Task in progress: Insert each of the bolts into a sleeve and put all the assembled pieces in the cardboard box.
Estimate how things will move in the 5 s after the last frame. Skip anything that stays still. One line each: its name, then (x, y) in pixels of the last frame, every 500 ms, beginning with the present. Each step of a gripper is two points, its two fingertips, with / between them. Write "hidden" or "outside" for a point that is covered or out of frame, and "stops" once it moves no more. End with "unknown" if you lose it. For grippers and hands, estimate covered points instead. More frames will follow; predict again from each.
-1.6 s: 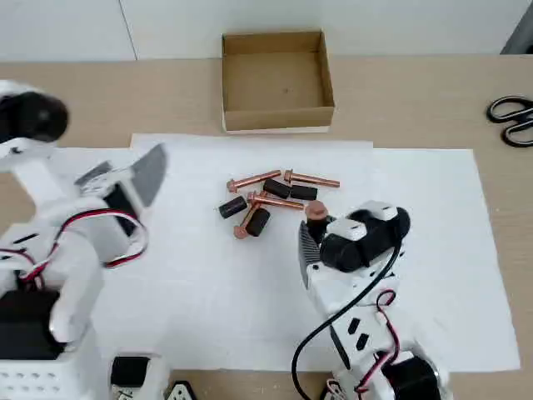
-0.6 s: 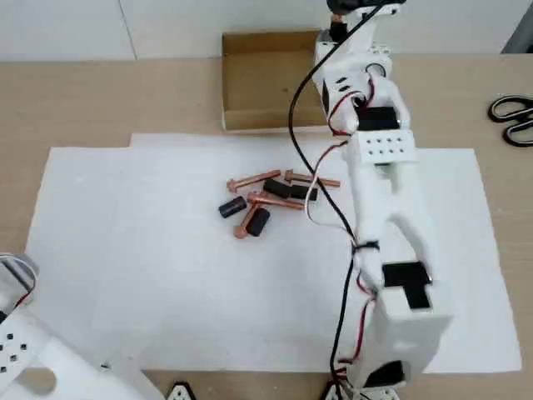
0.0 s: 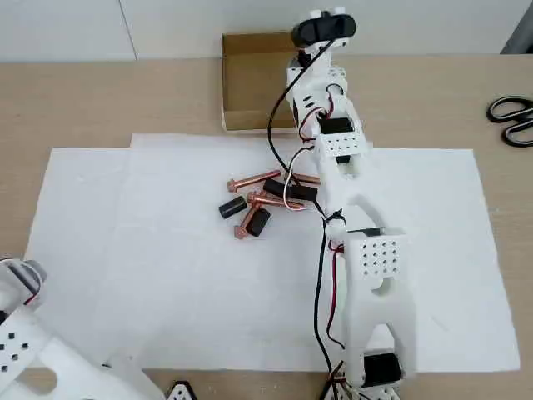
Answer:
black sleeve: (305, 59) hidden hidden hidden hidden (309, 94) stops
left gripper: (22, 267)/(40, 263) (28, 262)/(47, 257) (36, 256)/(55, 251) (49, 250)/(68, 246) (62, 244)/(81, 240) (75, 240)/(93, 236) (95, 236)/(113, 233) (115, 232)/(133, 231) stops
right gripper: (295, 61)/(315, 57) (292, 46)/(319, 46) (294, 37)/(327, 39) (313, 49)/(346, 50) (333, 61)/(365, 62) (344, 114)/(376, 113) (333, 183)/(360, 179) (311, 184)/(333, 180) (300, 187)/(323, 181) (291, 189)/(314, 182) (290, 193)/(313, 185)

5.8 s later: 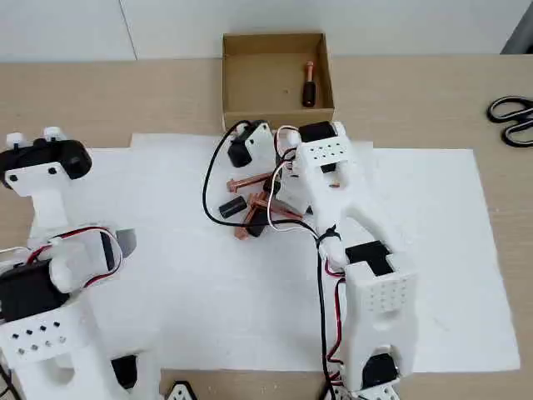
left gripper: (115, 231)/(133, 229) (115, 231)/(133, 229) (115, 231)/(133, 229) (115, 231)/(133, 229) (115, 231)/(133, 229) (115, 231)/(133, 229) (123, 207)/(142, 207) (155, 172)/(176, 174) (205, 175)/(229, 179) (255, 178)/(283, 184) (259, 183)/(288, 184)
right gripper: (287, 200)/(310, 191) (307, 190)/(326, 176) (311, 196)/(327, 181) (311, 198)/(324, 184) (311, 199)/(321, 187) (314, 199)/(321, 186) (331, 190)/(338, 176) (350, 179)/(359, 164) stops

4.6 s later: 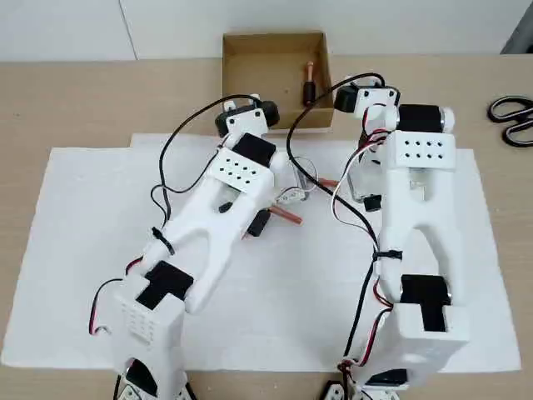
copper bolt: (275, 209) (275, 209) (275, 209) (274, 210) (272, 211) (271, 212) (269, 212) (265, 191) (223, 145) (213, 150) (197, 180)
left gripper: (265, 178)/(293, 185) (258, 184)/(287, 184) (256, 198)/(279, 191) (257, 203)/(276, 194) (258, 204)/(274, 197) (259, 204)/(273, 199) (258, 203)/(272, 199) (255, 179)/(268, 176) (211, 133)/(226, 130) (204, 136)/(219, 135) (189, 166)/(203, 165)
right gripper: (354, 177)/(362, 162) (355, 180)/(363, 165) (355, 181)/(363, 166) (355, 181)/(363, 166) (355, 181)/(363, 166) (355, 181)/(363, 166) (355, 181)/(363, 166) (355, 181)/(363, 166) (365, 179)/(375, 165) (369, 177)/(381, 165) (375, 172)/(394, 166)

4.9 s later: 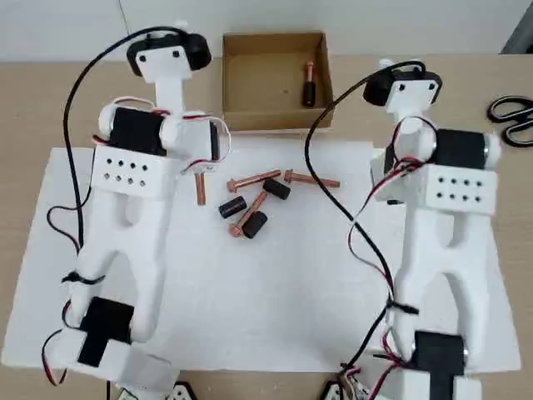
copper bolt: (200, 175) (183, 201) (170, 222) (170, 221) (169, 221) (162, 197) (151, 185) (140, 177) (201, 179) (236, 158) (219, 131)
black sleeve: hidden hidden (374, 187) (375, 187) (375, 187) (380, 189) (379, 202) hidden (372, 206) (310, 216) (302, 223)
left gripper: (192, 161)/(207, 160) (176, 187)/(190, 187) (164, 208)/(177, 209) (163, 208)/(177, 209) (163, 208)/(177, 209) (156, 184)/(170, 185) (144, 170)/(160, 171) (132, 161)/(148, 161) (192, 158)/(210, 161) (228, 142)/(247, 145) (210, 122)/(232, 122)
right gripper: (376, 170)/(395, 163) (369, 182)/(390, 176) (363, 191)/(386, 186) (365, 191)/(387, 186) (364, 191)/(386, 186) (367, 194)/(391, 189) (365, 204)/(392, 200) (365, 220)/(392, 216) (356, 206)/(384, 206) (297, 216)/(321, 211) (288, 223)/(314, 217)

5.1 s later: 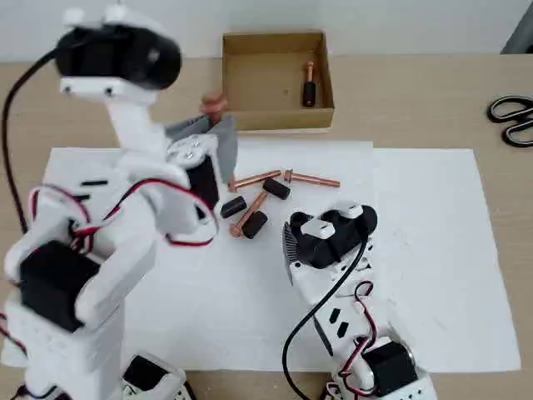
copper bolt: (216, 125) (279, 150) (281, 160) (275, 151) (270, 165) (275, 182) (279, 195) stops
left gripper: (207, 118)/(229, 118) (272, 142)/(291, 144) (273, 152)/(294, 154) (266, 142)/(287, 142) (261, 159)/(282, 160) (266, 176)/(286, 178) (270, 190)/(289, 192) (273, 189)/(292, 191) (271, 187)/(290, 188) (270, 188)/(289, 189) (273, 191)/(291, 193)
right gripper: (286, 225)/(312, 218) (286, 225)/(312, 218) (286, 225)/(312, 218) (286, 225)/(312, 218) (285, 226)/(311, 220) (278, 233)/(302, 226) (272, 239)/(295, 231) stops

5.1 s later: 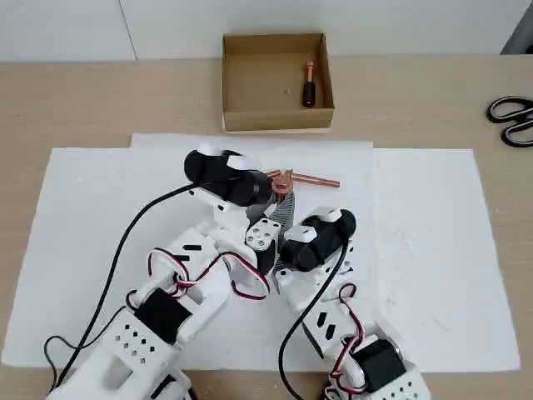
copper bolt: (281, 196) (280, 211) (280, 218) (280, 228) (283, 235) (314, 224) (356, 209) hidden hidden hidden hidden
black sleeve: hidden hidden hidden (283, 239) (285, 241) (314, 232) (355, 218) hidden hidden hidden hidden
left gripper: (273, 192)/(291, 193) (272, 207)/(290, 209) (270, 213)/(290, 218) (270, 216)/(291, 229) (246, 210)/(277, 224) (171, 208)/(211, 214) (98, 232)/(129, 232) (61, 252)/(85, 254) (24, 273)/(41, 277) (2, 282)/(16, 289) (3, 277)/(17, 287)
right gripper: (271, 240)/(294, 232) (271, 240)/(294, 232) (271, 240)/(294, 232) (271, 240)/(294, 232) (272, 238)/(296, 231) (301, 227)/(326, 223) (336, 199)/(362, 196) (324, 161)/(349, 158) (312, 123)/(335, 120) (299, 83)/(322, 80) (291, 58)/(313, 55)

